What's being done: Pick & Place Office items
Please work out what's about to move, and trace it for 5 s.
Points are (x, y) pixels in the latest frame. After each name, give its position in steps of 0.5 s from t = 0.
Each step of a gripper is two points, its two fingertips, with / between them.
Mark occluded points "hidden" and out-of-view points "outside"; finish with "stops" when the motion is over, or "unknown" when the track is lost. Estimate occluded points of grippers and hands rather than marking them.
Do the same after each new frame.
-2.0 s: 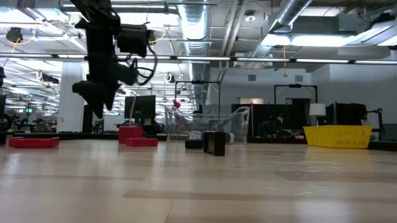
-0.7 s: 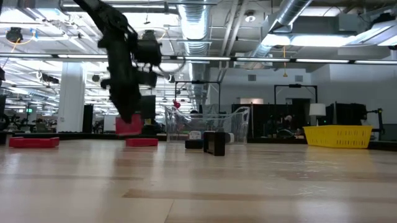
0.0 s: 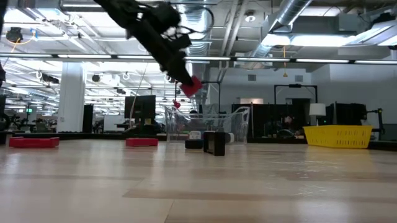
small red box: (191, 86) (188, 100) (185, 108) (187, 137) stops
red stapler: (34, 142) (34, 142) (34, 142) (34, 142) (34, 142) (34, 142) (34, 142) (34, 142) (34, 142) (83, 121) (145, 94)
robot's left gripper: (191, 83)/(193, 84) (185, 105)/(188, 106) (184, 106)/(189, 106) (173, 75)/(176, 70) (78, 98)/(75, 94) (46, 117)/(36, 113) (47, 137)/(37, 138) (54, 145)/(46, 147) (53, 145)/(48, 146) (65, 144)/(61, 144) (153, 104)/(150, 95)

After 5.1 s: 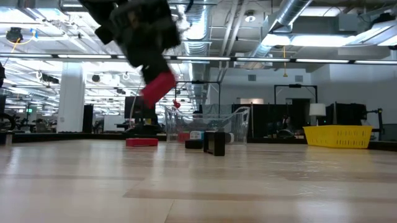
red stapler: (158, 89) (207, 7) hidden hidden hidden hidden hidden hidden hidden (255, 1) (258, 18)
robot's left gripper: (171, 86)/(167, 74) outside outside outside outside outside outside outside outside outside (159, 27)/(157, 21)
robot's right gripper: outside outside outside outside outside outside outside outside outside outside (252, 25)/(259, 24)

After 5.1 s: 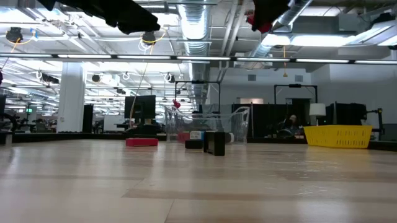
red stapler: (259, 23) (275, 55) (304, 79) (321, 104) (325, 119) (326, 122) (326, 122) hidden hidden hidden hidden
robot's right gripper: (254, 30)/(261, 29) (265, 60)/(272, 58) (308, 93)/(316, 93) (310, 107)/(319, 107) (316, 127)/(327, 125) (317, 127)/(328, 125) (317, 127)/(328, 124) (316, 126)/(328, 123) (293, 100)/(304, 100) (258, 45)/(265, 56) (236, 63)/(245, 74)

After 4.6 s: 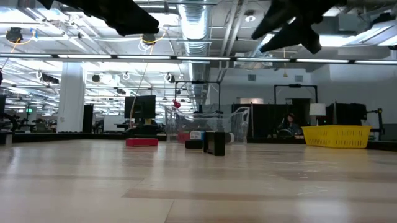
black stapler: (214, 143) (214, 143) (214, 143) (214, 143) (215, 143) (222, 142) (255, 121) (312, 76) (333, 100) (338, 125) hidden
robot's left gripper: (158, 31)/(158, 25) (152, 22)/(153, 16) (136, 21)/(135, 14) (134, 20)/(132, 12) (134, 17)/(132, 8) stops
robot's right gripper: (253, 39)/(260, 51) (226, 72)/(237, 82) (206, 109)/(231, 118) (210, 133)/(235, 139) (208, 136)/(233, 141) (219, 139)/(229, 141) (264, 115)/(269, 114) (319, 71)/(323, 70) (335, 96)/(340, 96) (336, 118)/(340, 118) (339, 125)/(343, 124)

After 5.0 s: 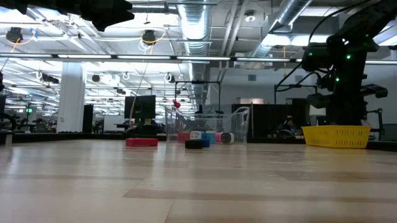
robot's left gripper: (134, 16)/(132, 8) (134, 16)/(132, 8) (134, 18)/(132, 10) (134, 18)/(132, 10) (134, 19)/(132, 10) (133, 26)/(134, 18) stops
robot's right gripper: (339, 125)/(343, 124) (338, 124)/(344, 123) (337, 122)/(343, 121) (325, 122)/(340, 120) (272, 93)/(283, 100) (208, 99)/(221, 106) (167, 123)/(187, 127) (142, 125)/(159, 128) (142, 123)/(144, 123) (146, 128)/(146, 128) (150, 133)/(150, 133)

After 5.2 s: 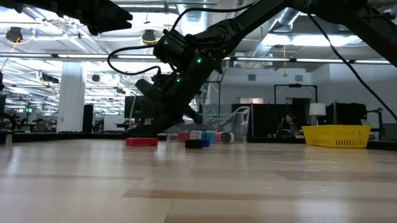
red stapler: (141, 142) (141, 142) (137, 142) (129, 142) (130, 142) (161, 143) (186, 144) (221, 146) stops
flat black stapler: (194, 144) (194, 144) (194, 144) (194, 144) (194, 144) (194, 144) (209, 145) (236, 145) stops
robot's left gripper: (132, 26)/(133, 19) (132, 26)/(133, 19) (132, 26)/(133, 19) (132, 26)/(133, 19) (132, 27)/(132, 20) (130, 34)/(130, 28) (112, 47)/(110, 40) (119, 48)/(117, 40) (128, 45)/(126, 37) (127, 43)/(125, 34) (128, 41)/(124, 33)
robot's right gripper: (151, 134)/(151, 134) (152, 134)/(152, 134) (128, 116)/(128, 116) (131, 131)/(131, 131) (123, 146)/(123, 146) (156, 153)/(156, 153) (180, 146)/(180, 146) (199, 116)/(199, 116) (214, 83)/(220, 87) (221, 107)/(218, 105) (223, 144)/(211, 135)

